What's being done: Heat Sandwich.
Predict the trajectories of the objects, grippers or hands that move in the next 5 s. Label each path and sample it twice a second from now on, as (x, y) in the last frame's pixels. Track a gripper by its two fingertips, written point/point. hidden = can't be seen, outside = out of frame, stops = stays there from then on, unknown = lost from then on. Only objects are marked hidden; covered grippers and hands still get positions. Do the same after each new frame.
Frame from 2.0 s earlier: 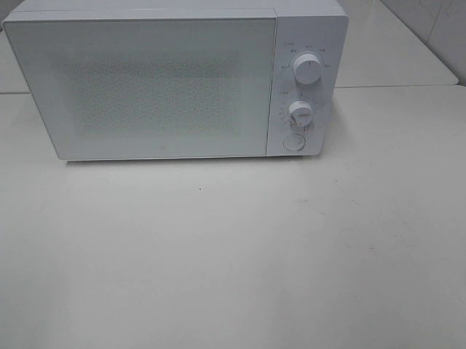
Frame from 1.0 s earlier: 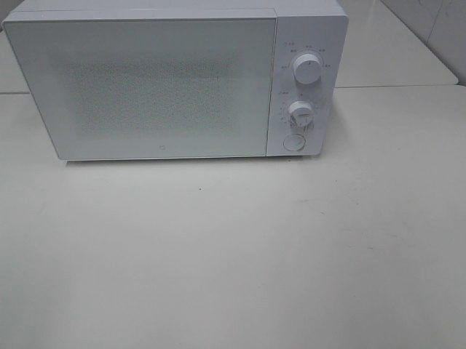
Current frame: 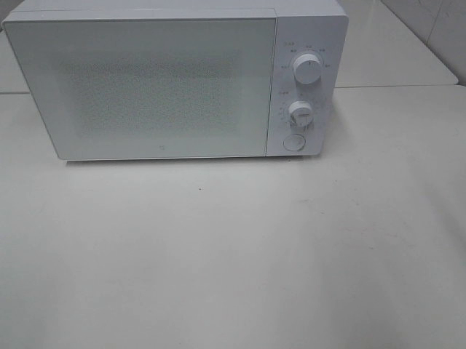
black robot gripper: outside outside (369, 90)/(368, 98) (323, 120)/(321, 129) (314, 125)/(313, 132) (306, 129)/(304, 135) (329, 151)/(329, 156) (328, 158)/(328, 163) (304, 152)/(304, 157) (301, 146)/(301, 151) (298, 141)/(298, 146)

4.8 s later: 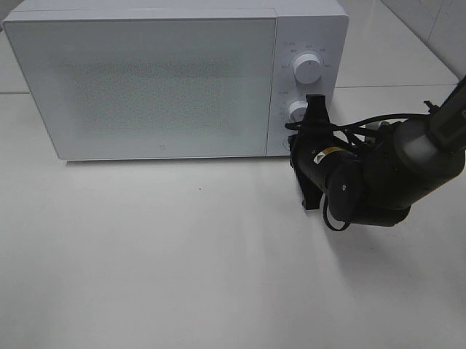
white microwave door: (149, 89) (149, 89) (149, 89) (138, 105) (118, 131) (94, 154) (76, 166) stops
black robot gripper: (299, 142)/(299, 147) (298, 141)/(298, 146) (296, 140)/(296, 145) (294, 140)/(294, 145) (293, 139)/(293, 144) (293, 139)/(293, 144) (293, 139)/(293, 144) (294, 136)/(294, 141) (295, 141)/(295, 147) (288, 145)/(288, 151) (266, 144)/(265, 151)

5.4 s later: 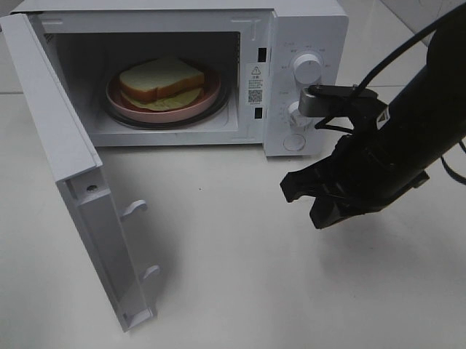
black robot gripper: (285, 183)/(287, 194) (333, 191)/(338, 198) (351, 192)/(355, 195) (355, 207)/(358, 211) (321, 190)/(324, 194) (278, 165)/(281, 169) (227, 131)/(230, 142) (198, 124)/(202, 144) (182, 113)/(186, 140) (177, 106)/(181, 135) (177, 104)/(181, 131)

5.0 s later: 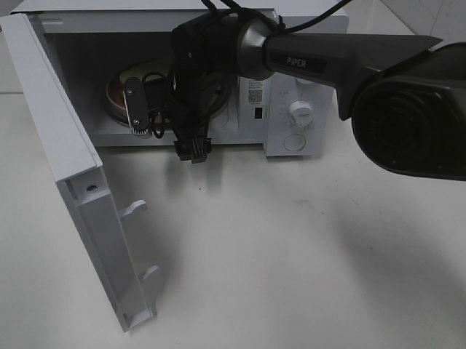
pink plate: (163, 93) (164, 93) (167, 95) (170, 99) (171, 101) (171, 103) (171, 107) (178, 113) (216, 133) (254, 153) (297, 169)
sandwich: (162, 84) (163, 84) (165, 86) (169, 90) (170, 93) (169, 95) (170, 99) (178, 105) (217, 125) (257, 144) (297, 158)
black robot gripper: (177, 104)/(181, 131) (177, 109)/(179, 120) (179, 112)/(181, 119) (185, 114)/(187, 121) (191, 115)/(194, 122) (197, 116)/(199, 124) (206, 121)/(208, 129) (222, 129)/(224, 138) (260, 162)/(265, 171) (298, 194)/(306, 204) (341, 220)/(350, 236)

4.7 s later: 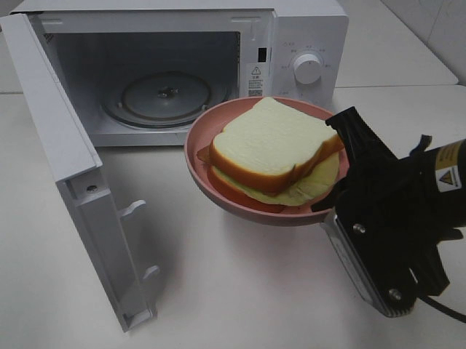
pink plate: (269, 161) (313, 165) (360, 151) (417, 140) (444, 139) (465, 138) hidden hidden hidden hidden hidden
sandwich: (272, 151) (311, 153) (355, 140) (409, 129) (441, 128) (465, 127) hidden hidden hidden hidden hidden
black robot gripper: (313, 207)/(323, 217) (355, 217)/(365, 234) (391, 208)/(400, 226) (443, 190)/(444, 214) outside outside outside outside outside (465, 210)/(465, 221) (463, 223)/(461, 234)

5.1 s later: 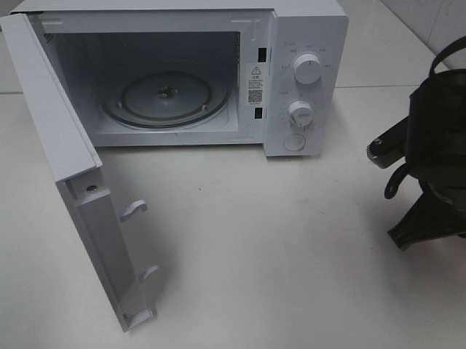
black robot gripper: (462, 225)/(460, 236) (451, 233)/(447, 244) (440, 241)/(435, 253) (430, 244)/(423, 258) (425, 243)/(408, 264) (421, 236)/(399, 263) (422, 225)/(400, 249) (441, 200)/(417, 225) outside outside outside

